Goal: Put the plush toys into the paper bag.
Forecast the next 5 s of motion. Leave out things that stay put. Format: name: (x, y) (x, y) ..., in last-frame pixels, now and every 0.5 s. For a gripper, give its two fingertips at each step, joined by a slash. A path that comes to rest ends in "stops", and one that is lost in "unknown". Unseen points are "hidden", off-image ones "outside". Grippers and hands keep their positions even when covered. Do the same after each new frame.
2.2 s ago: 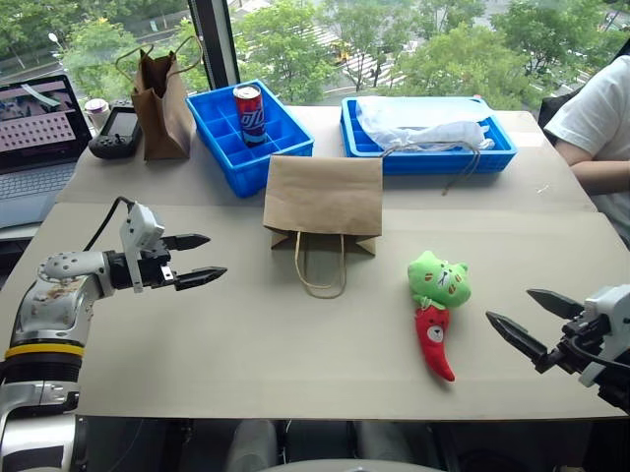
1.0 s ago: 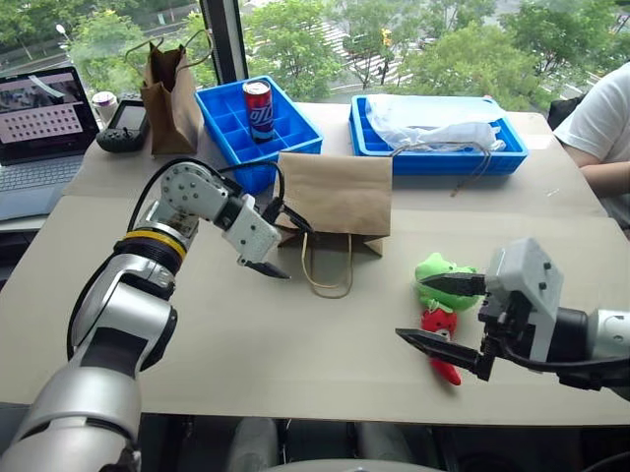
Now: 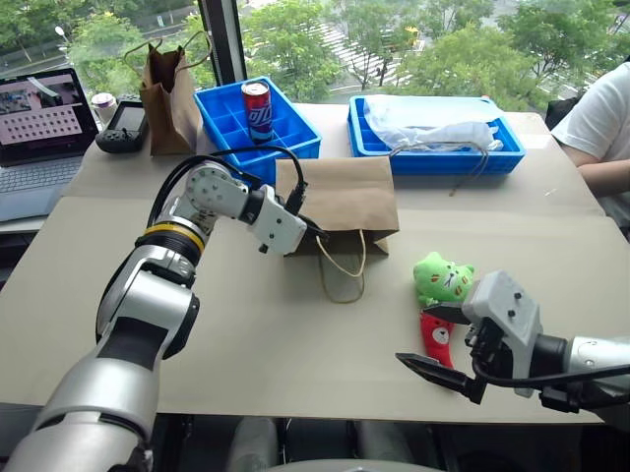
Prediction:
brown paper bag: (337, 206) (333, 241) (322, 253) (296, 258) (291, 255) (283, 244) (273, 236) (274, 237) (271, 237) stops
left gripper: (328, 235)/(325, 239) (325, 272)/(323, 276) (349, 273)/(347, 278) (361, 269)/(360, 273) (359, 256)/(358, 261) (341, 228)/(340, 232) (308, 199)/(307, 203) (304, 201)/(303, 205) (297, 210)/(296, 214) (301, 214)/(300, 217) (308, 218)/(307, 222)
right gripper: (421, 311)/(395, 355) (402, 318)/(382, 348) (355, 295)/(349, 300) (344, 279)/(340, 283) (338, 279)/(334, 284) (322, 276)/(319, 281) (319, 277)/(315, 282) (318, 278)/(314, 282) (325, 270)/(316, 278) (372, 259)/(354, 272) (450, 266)/(436, 278)

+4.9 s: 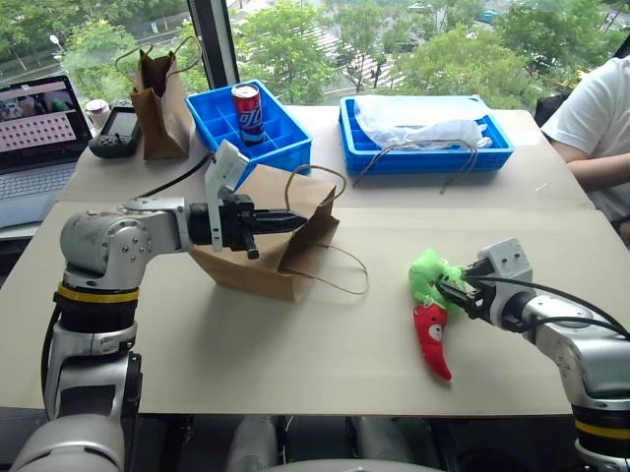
brown paper bag: (268, 235) (268, 235) (272, 239) (275, 243) (279, 247) (282, 252) (289, 259) (287, 265) (279, 271) (280, 271) (298, 261)
green cat plush toy: (437, 280) (429, 232) (328, 249) (300, 255) (299, 253) (302, 257) (305, 264) (300, 271) (291, 276) (292, 276) (305, 269)
red chili plush toy: (431, 336) (429, 334) (432, 337) (433, 337) (431, 336) (422, 320) (369, 280) (329, 267) (315, 263) (325, 257) (328, 237)
left gripper: (307, 218)/(306, 222) (313, 216)/(312, 220) (319, 222)/(318, 226) (323, 226)/(322, 230) (330, 235)/(329, 239) (338, 240)/(337, 244) (347, 245)/(346, 249) (349, 246)/(348, 250) (346, 247)/(345, 251) (348, 245)/(347, 249) (348, 229)/(347, 233)
right gripper: (451, 272)/(436, 285) (443, 222)/(439, 228) (331, 235)/(327, 240) (333, 251)/(322, 260) (436, 285)/(405, 302) (426, 323)/(408, 331) (368, 279)/(362, 286) (359, 263)/(347, 279) (402, 263)/(375, 294) (382, 264)/(367, 298) (387, 222)/(385, 227)

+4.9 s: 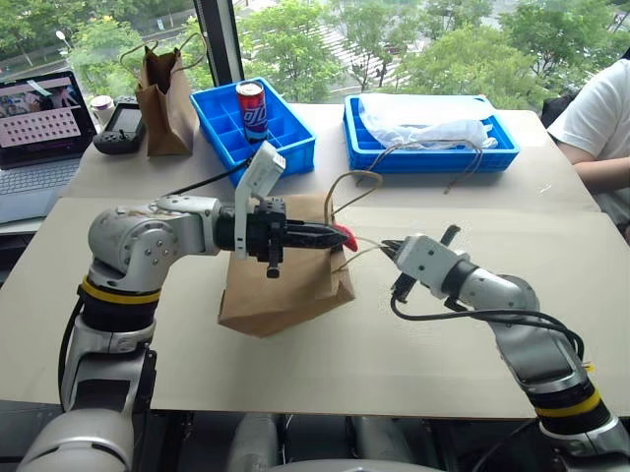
brown paper bag: (286, 267) (346, 236) (323, 241) (307, 251) (303, 251) (296, 251) (304, 251) (306, 254) (311, 252) (317, 265) (351, 263)
green cat plush toy: (295, 273) (342, 251) (320, 264) (308, 265) (302, 267) (294, 267) (302, 267) hidden hidden hidden hidden
red chili plush toy: (326, 242) (338, 218) (326, 226) (317, 237) (311, 242) (304, 242) (310, 242) hidden hidden hidden hidden
left gripper: (348, 236)/(348, 240) (346, 200)/(345, 204) (327, 187)/(326, 191) (316, 210)/(320, 219) (259, 162)/(268, 189) (216, 227)/(221, 265) (238, 261)/(253, 301) (273, 257)/(297, 295) (283, 259)/(313, 292) (291, 265)/(292, 269) (295, 239)/(295, 243)
right gripper: (382, 241)/(380, 246) (409, 147)/(407, 151) (382, 170)/(379, 175) (362, 201)/(353, 234) (395, 195)/(379, 254) (407, 232)/(398, 255) (339, 257)/(335, 264) (303, 258)/(301, 262) (296, 253)/(294, 257) (307, 260)/(305, 264) (431, 310)/(429, 314)

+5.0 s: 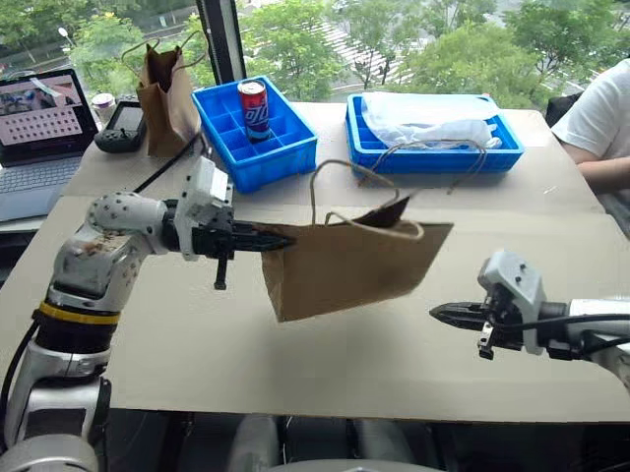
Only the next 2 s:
brown paper bag: (351, 263) (337, 298) (370, 275) (356, 292) (352, 285)
left gripper: (295, 239)/(295, 243) (290, 251)/(289, 255) (309, 242)/(308, 245) (304, 260)/(302, 263) (276, 220)/(264, 272)
right gripper: (431, 310)/(429, 314) (461, 317)/(459, 321) (461, 301)/(459, 305) (456, 304)/(454, 307) (468, 298)/(466, 301)

